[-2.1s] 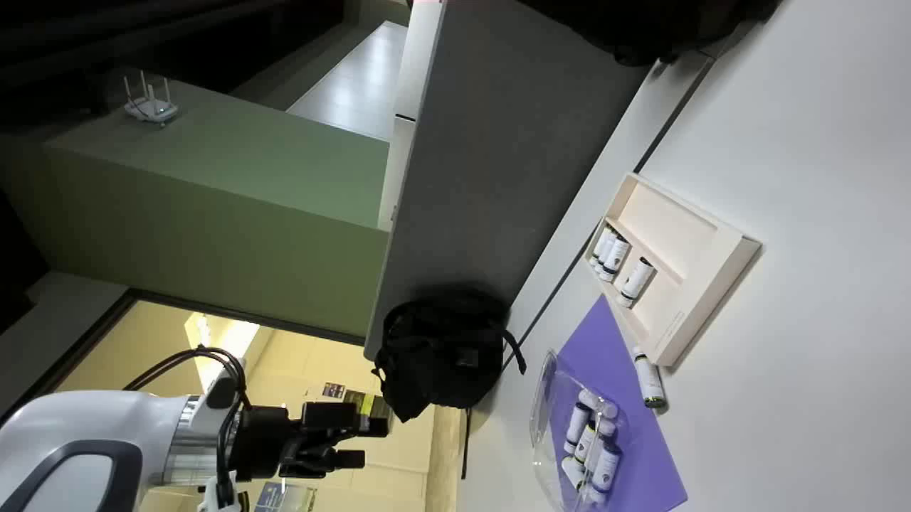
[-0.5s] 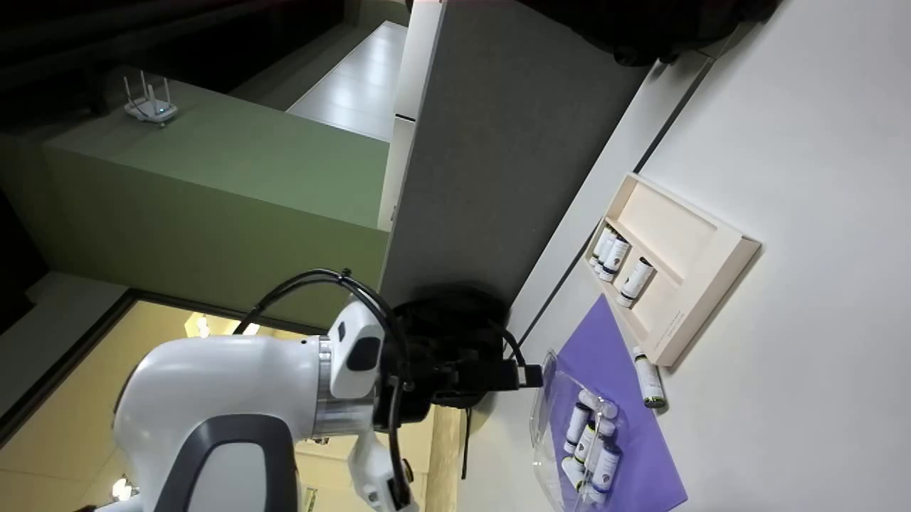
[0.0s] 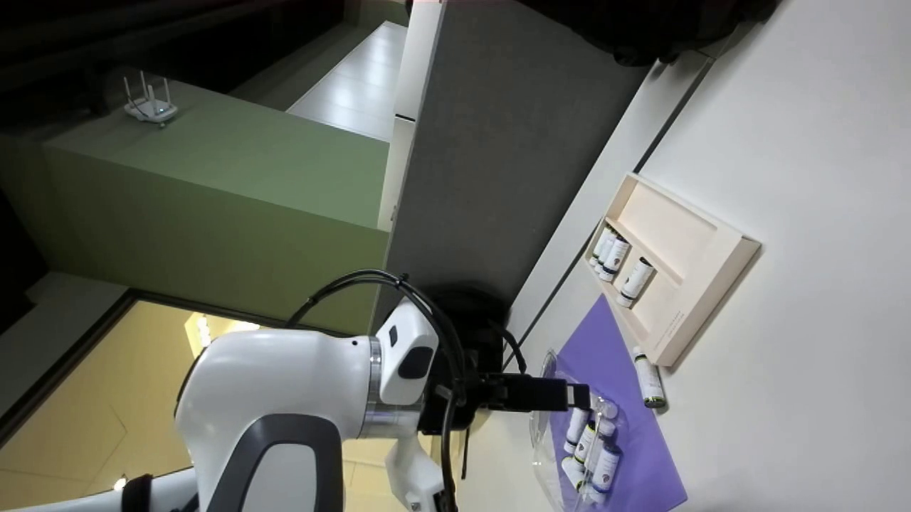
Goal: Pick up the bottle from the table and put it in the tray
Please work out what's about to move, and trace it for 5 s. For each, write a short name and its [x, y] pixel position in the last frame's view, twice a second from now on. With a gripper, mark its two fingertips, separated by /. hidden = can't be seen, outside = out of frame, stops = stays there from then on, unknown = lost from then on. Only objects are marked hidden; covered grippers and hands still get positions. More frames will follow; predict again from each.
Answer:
gripper: [584, 392]/[536, 391] [600, 384]/[554, 392] [641, 338]/[601, 369] [641, 321]/[606, 351] [659, 369]/[623, 391] [656, 395]/[613, 402] [653, 408]/[602, 401] [665, 389]/[615, 394] [669, 388]/[620, 400] [675, 377]/[631, 395] [665, 386]/[641, 395]

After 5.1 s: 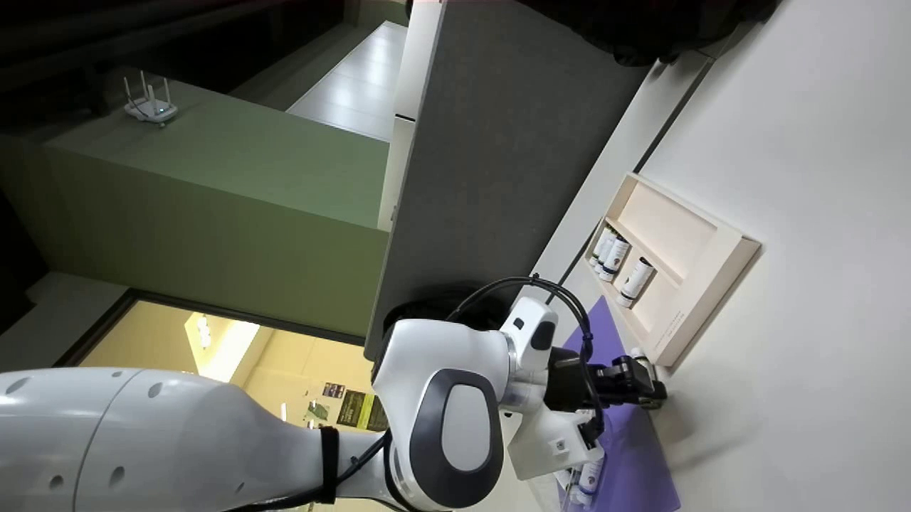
small white bottle with dark cap: [649, 375] [644, 367] [639, 360] [639, 355] [639, 350] [641, 351] [633, 333] [621, 308] [627, 294] [633, 275] [638, 269]
gripper: [663, 388]/[644, 396] [650, 361]/[633, 374] [655, 367]/[638, 380] [650, 361]/[636, 380] [652, 336]/[642, 361] [654, 340]/[645, 365] [646, 315]/[643, 344] [628, 299]/[624, 326] [634, 282]/[634, 308] [644, 257]/[648, 276] [645, 252]/[651, 270]

